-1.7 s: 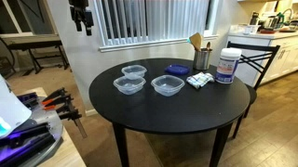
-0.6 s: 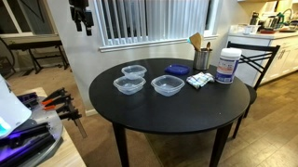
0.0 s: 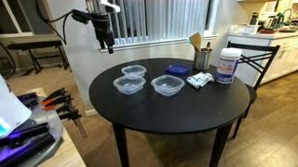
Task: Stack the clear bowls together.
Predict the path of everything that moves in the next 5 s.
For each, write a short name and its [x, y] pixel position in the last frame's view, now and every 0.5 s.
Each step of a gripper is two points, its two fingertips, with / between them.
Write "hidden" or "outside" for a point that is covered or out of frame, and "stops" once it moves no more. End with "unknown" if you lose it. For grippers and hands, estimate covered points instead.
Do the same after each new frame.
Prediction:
clear plastic bowl: [129, 85] [129, 85] [129, 85] [129, 85] [129, 85] [130, 85] [131, 83] [133, 81] [135, 78] [141, 73] [150, 69]
gripper: [111, 53]/[103, 49] [120, 68]/[112, 66] [122, 71]/[115, 69] [127, 71]/[121, 69] [138, 84]/[132, 80] [140, 90]/[135, 86] [140, 91]/[137, 90] [141, 87]/[140, 87] [142, 82]/[142, 82] [147, 76]/[147, 75] [159, 72]/[159, 72]

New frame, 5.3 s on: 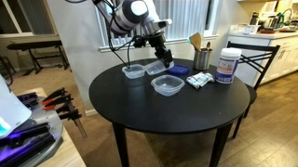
clear plastic bowl: [159, 67] [162, 71] [165, 81] [166, 84] stops
gripper: [169, 68]/[168, 68] [173, 71]/[173, 71] [177, 77]/[174, 77] [182, 72]/[175, 73] [175, 69]/[166, 70] [154, 70]/[146, 70] [138, 71]/[131, 71] [135, 73]/[128, 71] [134, 74]/[129, 72] [135, 78]/[132, 76] [138, 76]/[137, 76]

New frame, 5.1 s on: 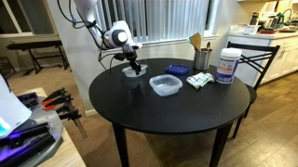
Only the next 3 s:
clear plastic bowl: [135, 71] [146, 67] [162, 70] [167, 74] [164, 80] [162, 82] [162, 82]
gripper: [138, 75]/[138, 75] [149, 71]/[149, 71] [164, 74]/[164, 73] [168, 80]/[168, 80] [163, 83]/[163, 82] [158, 86]/[157, 83] [158, 85]/[156, 80]

